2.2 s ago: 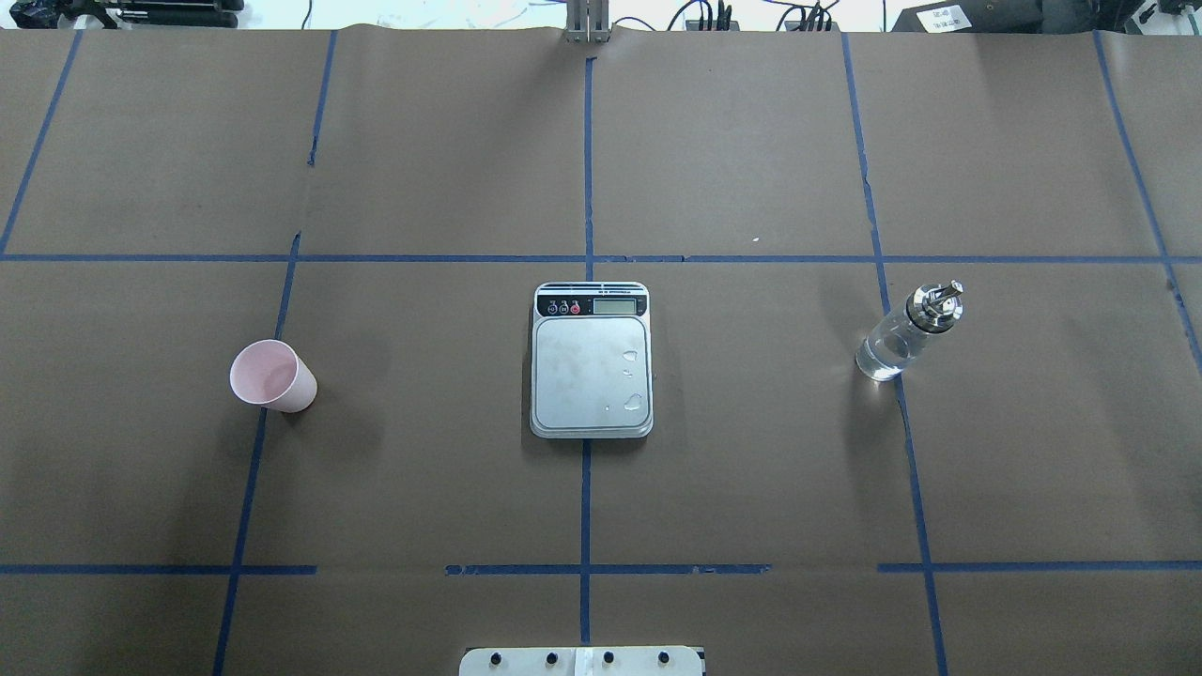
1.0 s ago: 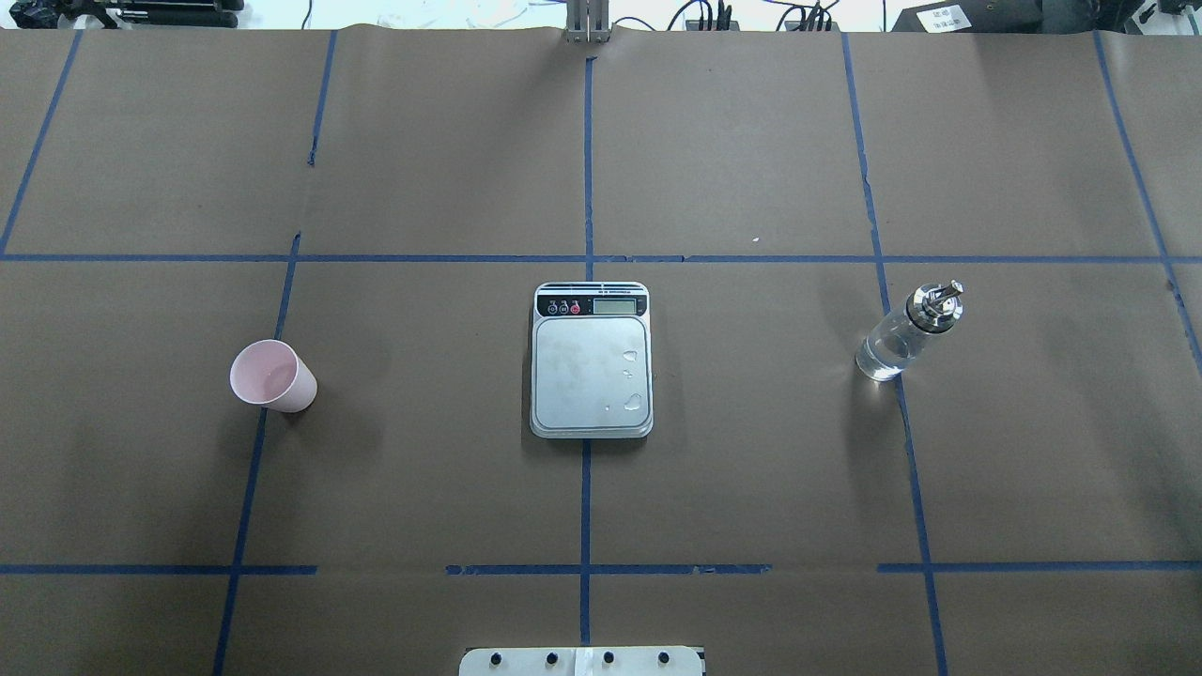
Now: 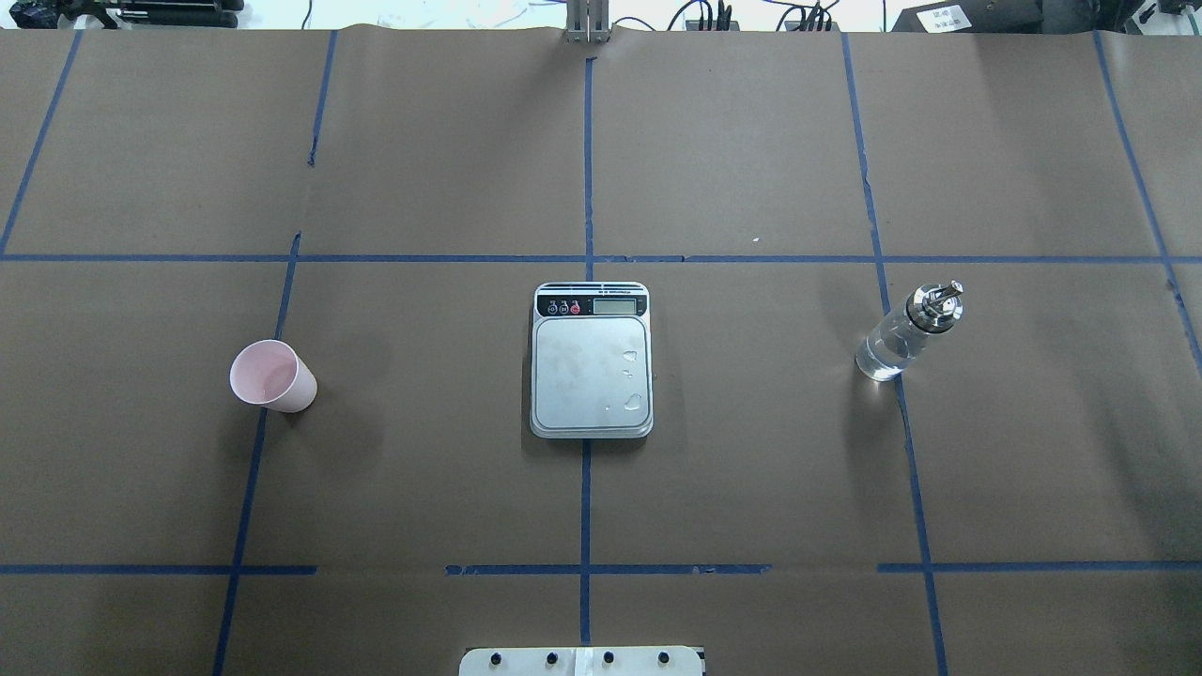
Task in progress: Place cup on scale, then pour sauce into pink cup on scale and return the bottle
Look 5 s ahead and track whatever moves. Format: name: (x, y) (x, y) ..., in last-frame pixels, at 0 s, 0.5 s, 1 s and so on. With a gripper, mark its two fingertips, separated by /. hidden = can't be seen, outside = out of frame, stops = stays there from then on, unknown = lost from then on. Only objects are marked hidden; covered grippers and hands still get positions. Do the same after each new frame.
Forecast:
pink cup: (274, 376) (274, 376) (274, 376) (274, 376) (274, 376) (274, 376) (298, 373) (381, 343) (564, 334) (597, 332) (592, 346)
robot's left gripper: outside (10, 222)/(66, 239) (137, 339)/(186, 337) (196, 362)/(229, 358) (208, 367)/(241, 363) (221, 380)/(248, 378) (247, 374)/(249, 374) (404, 332)/(406, 332) (554, 323)/(556, 323) (563, 330)/(565, 329) (554, 335)/(561, 334)

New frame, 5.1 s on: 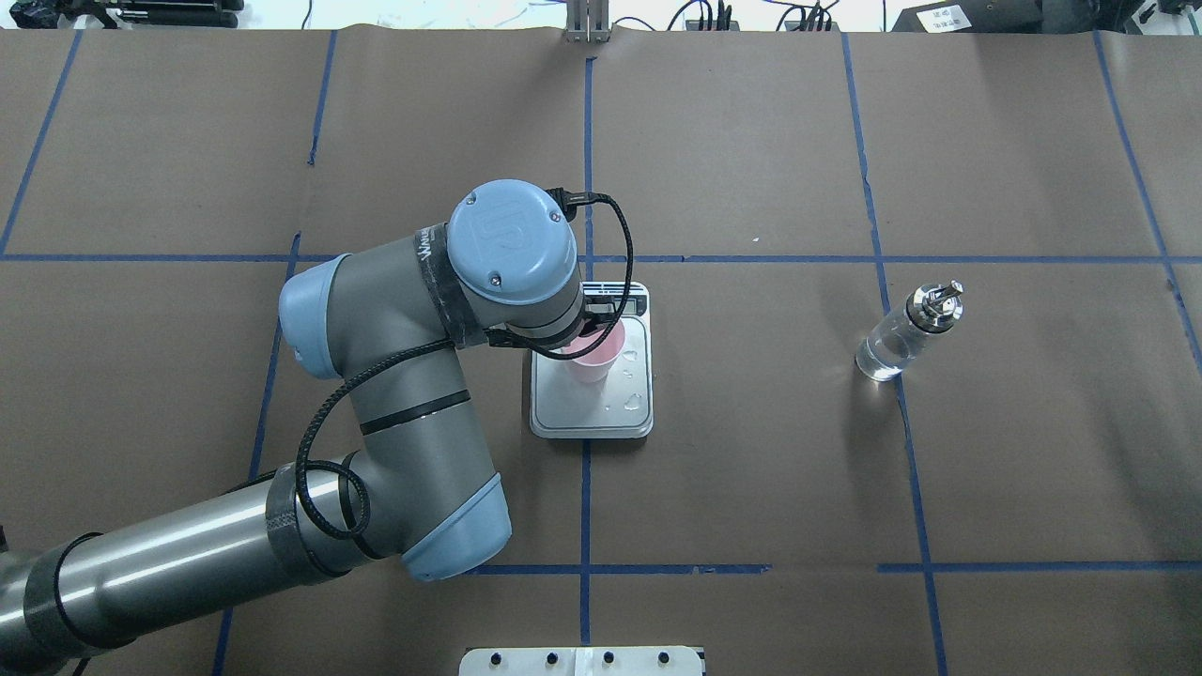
robot's left gripper: (552, 336)/(561, 334) (519, 336)/(576, 330) (348, 279)/(435, 292) (10, 130)/(100, 176) outside outside outside outside stops
robot's right gripper: outside (1200, 238)/outside (1185, 213)/outside (1078, 218)/(1145, 222) (919, 280)/(992, 291) (883, 344)/(959, 348) (887, 348)/(964, 351) (883, 332)/(956, 335) (880, 324)/(954, 327) (871, 323)/(943, 326) (864, 321)/(936, 324)

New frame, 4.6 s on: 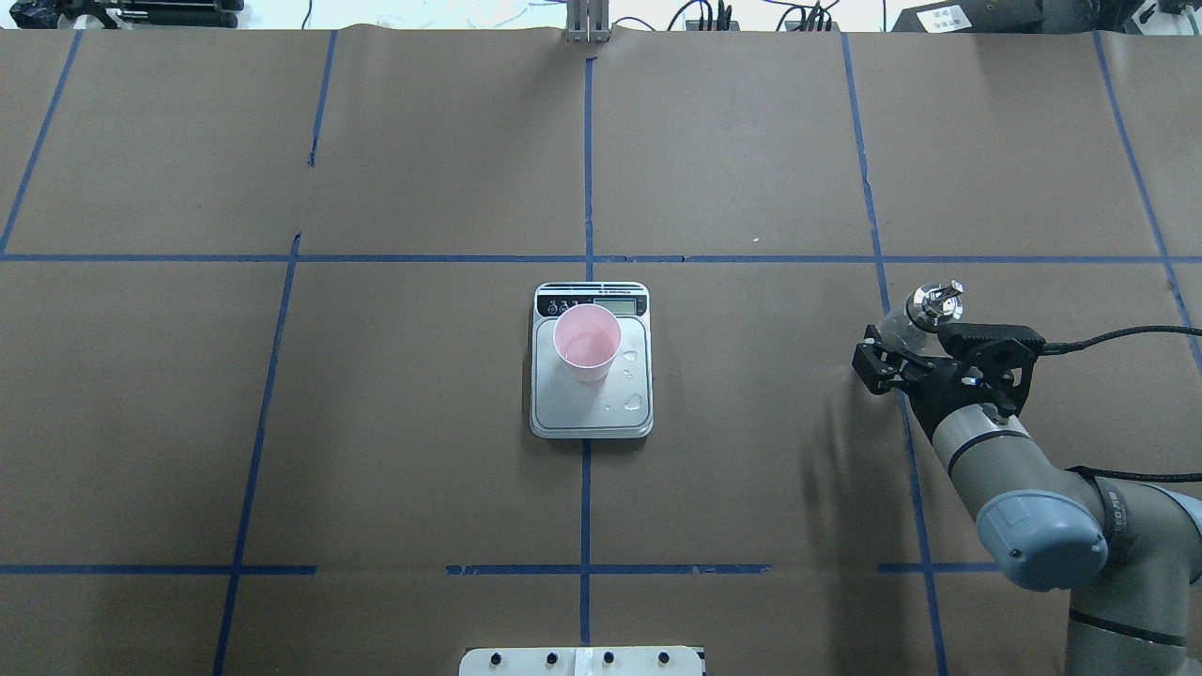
clear glass bottle with metal spout: (907, 334) (907, 334) (907, 334) (907, 327) (894, 305) (850, 283) (798, 267) (767, 266) (745, 269) (729, 270) (731, 259)
robot's right gripper: (866, 322)/(938, 325) (865, 320)/(938, 322) (869, 314)/(939, 316) (876, 297)/(927, 300) (862, 279)/(917, 271) (838, 253)/(895, 236) (784, 240)/(839, 218) (724, 263)/(769, 237) (698, 278)/(725, 248) (702, 263)/(716, 232) (707, 249)/(709, 218)

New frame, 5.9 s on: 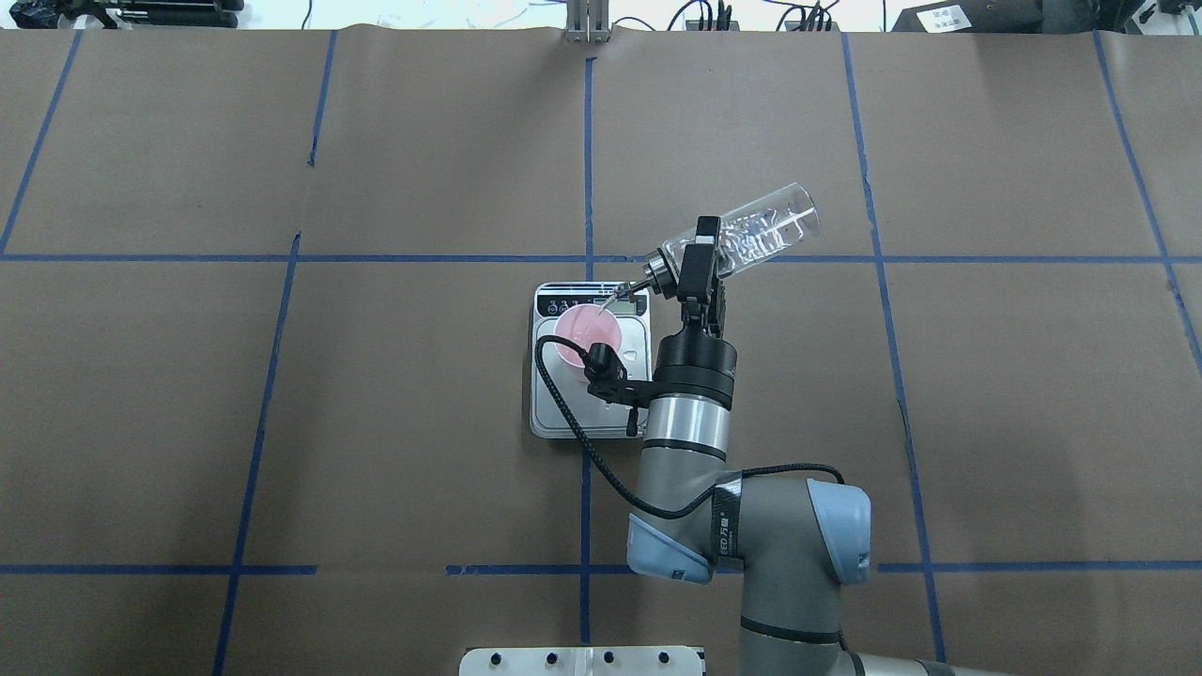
clear glass bottle with metal spout: (734, 240) (734, 240) (734, 240) (733, 240) (730, 244) (717, 260) (699, 273) (724, 285) (776, 296) (818, 306) (849, 316)
robot's right gripper: (712, 242)/(707, 212) (713, 242)/(708, 212) (714, 242)/(708, 213) (713, 242)/(709, 213) (704, 242)/(707, 212) (689, 260)/(715, 229) (670, 267)/(715, 239) (704, 264)/(759, 243) (750, 270)/(804, 268) (831, 289)/(884, 290) (858, 297)/(910, 299)

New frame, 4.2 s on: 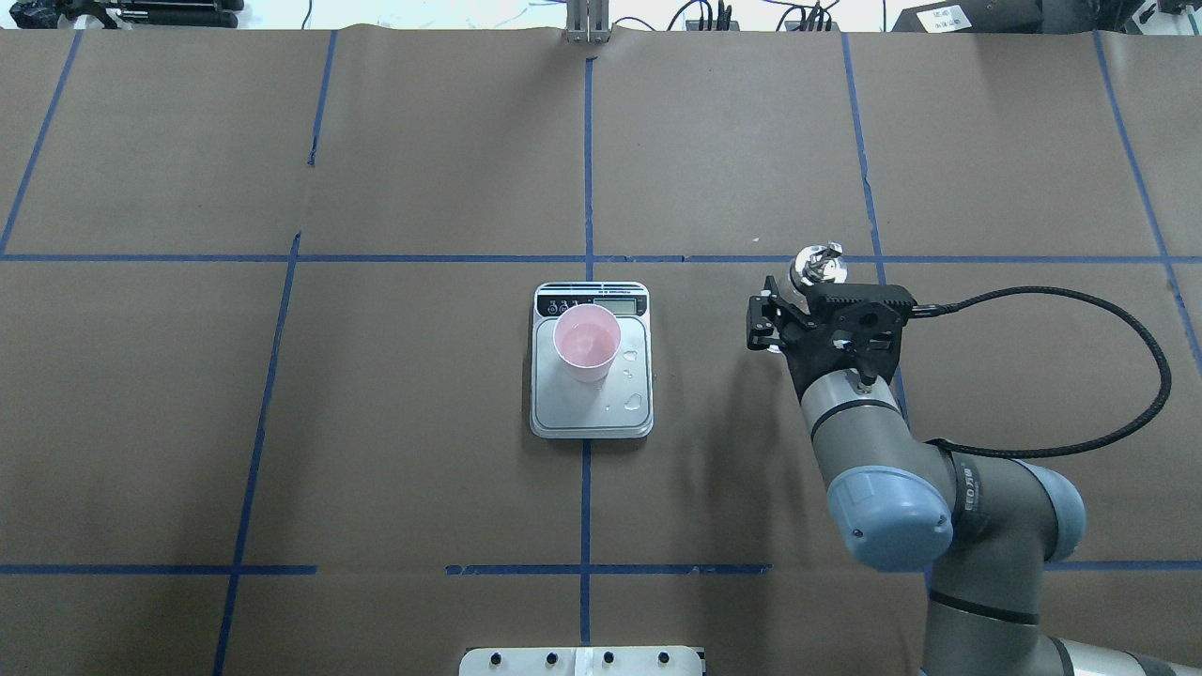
clear glass bottle with metal spout: (802, 300) (833, 310) (863, 320) (894, 330) stops
robot's right gripper: (786, 279)/(839, 281) (851, 294)/(904, 296) (860, 300)/(913, 301) (863, 302)/(915, 304) (864, 303)/(916, 305) (864, 305)/(915, 306) (854, 309)/(928, 311) (855, 315)/(929, 317) (845, 356)/(918, 356) (886, 377)/(962, 375) (949, 392)/(1027, 383)

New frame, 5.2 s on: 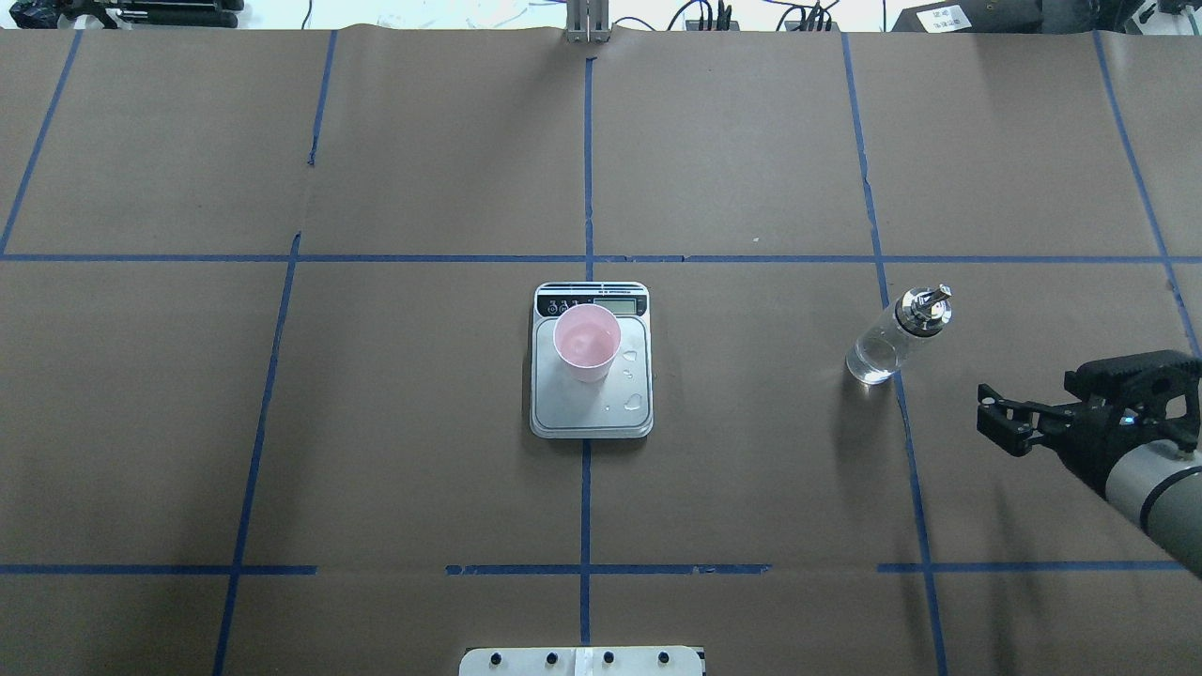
robot's right gripper: (976, 381)/(1054, 369) (1132, 315)/outside outside outside outside outside outside outside outside outside outside

